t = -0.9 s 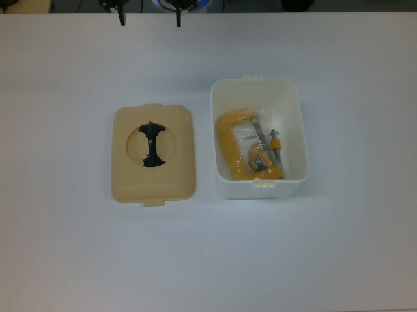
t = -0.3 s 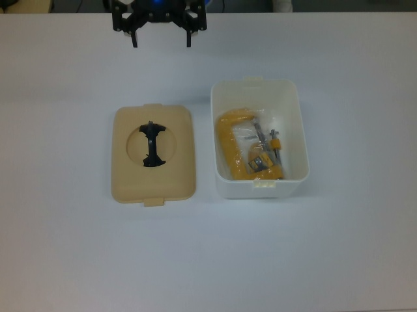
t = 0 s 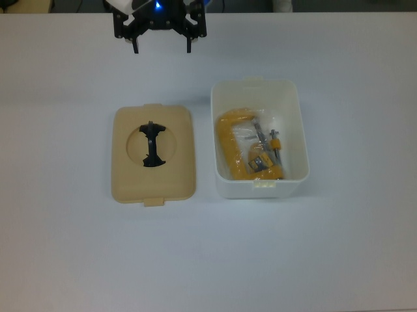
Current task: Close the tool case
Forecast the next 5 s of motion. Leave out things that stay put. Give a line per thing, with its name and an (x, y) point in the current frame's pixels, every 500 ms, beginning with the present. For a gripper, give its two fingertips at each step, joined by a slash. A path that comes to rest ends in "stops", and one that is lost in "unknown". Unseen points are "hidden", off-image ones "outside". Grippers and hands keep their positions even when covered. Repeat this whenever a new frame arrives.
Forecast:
tan lid with black handle: (153, 154) (153, 154) (153, 154) (153, 154) (153, 154) (148, 154) (131, 143) (120, 111) (147, 105) (198, 109) (239, 114)
gripper: (139, 50)/(187, 50) (139, 75)/(183, 75) (118, 119)/(159, 121) (117, 133)/(156, 134) (140, 137)/(164, 137) (147, 139)/(151, 139) (127, 125)/(131, 126) (114, 83)/(119, 84) (146, 77)/(152, 78) (201, 83)/(206, 83) (241, 91)/(247, 91)

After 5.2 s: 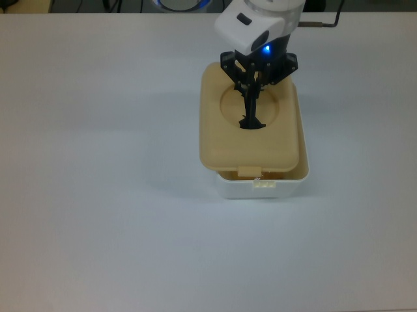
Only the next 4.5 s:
tan lid with black handle: (250, 117) (259, 130) (262, 127) (262, 125) (259, 125) stops
gripper: (250, 96)/(255, 96) (259, 110)/(264, 110) (262, 106)/(267, 106) (264, 104)/(269, 104) (259, 105)/(264, 105) (250, 105)/(264, 106) (226, 91)/(266, 94) (160, 31)/(212, 35) (149, 2)/(202, 6) (126, 4)/(178, 10)

